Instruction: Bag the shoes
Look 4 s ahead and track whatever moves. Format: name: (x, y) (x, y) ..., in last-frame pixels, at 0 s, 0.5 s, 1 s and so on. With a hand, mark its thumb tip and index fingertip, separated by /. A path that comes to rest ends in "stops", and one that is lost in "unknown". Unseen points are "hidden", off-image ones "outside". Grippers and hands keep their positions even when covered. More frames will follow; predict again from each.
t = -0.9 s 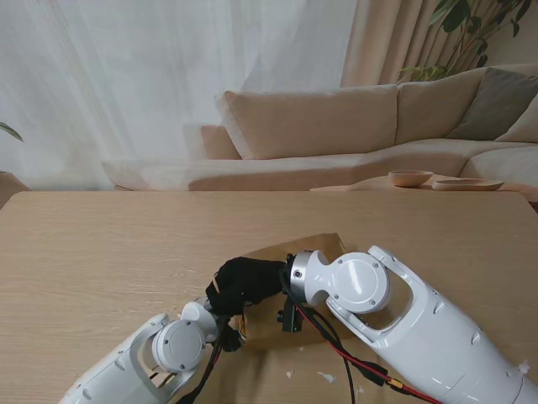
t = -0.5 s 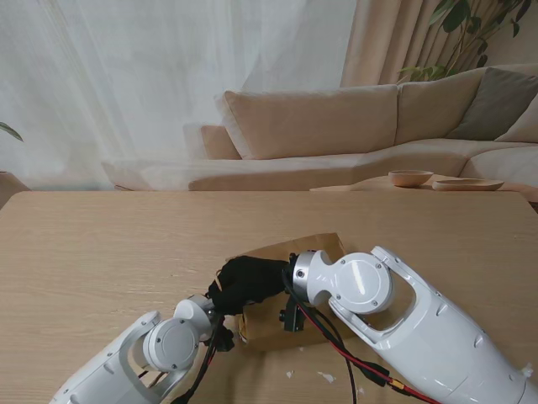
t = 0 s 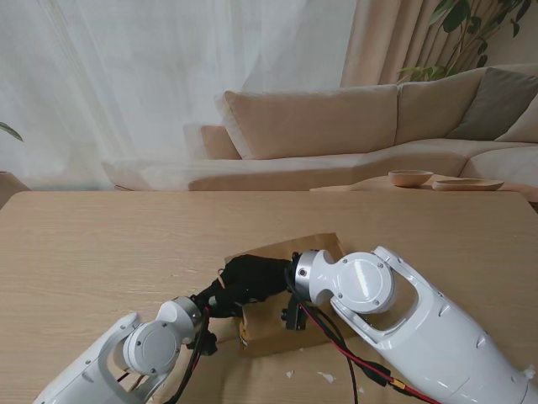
left hand: (262, 312)/(269, 281) (237, 317)/(244, 287) (212, 305)/(221, 280) (198, 298)/(206, 266) (180, 295)/(190, 260) (200, 300)/(211, 266) (230, 301)/(236, 267) (237, 298)/(239, 263) (237, 290)/(237, 255)
right hand: (210, 301)/(216, 284) (211, 291)/(221, 270) (212, 292)/(221, 276) (232, 277)/(240, 258) (257, 279)/(265, 253) (259, 284)/(262, 253) (260, 290)/(259, 254) stops

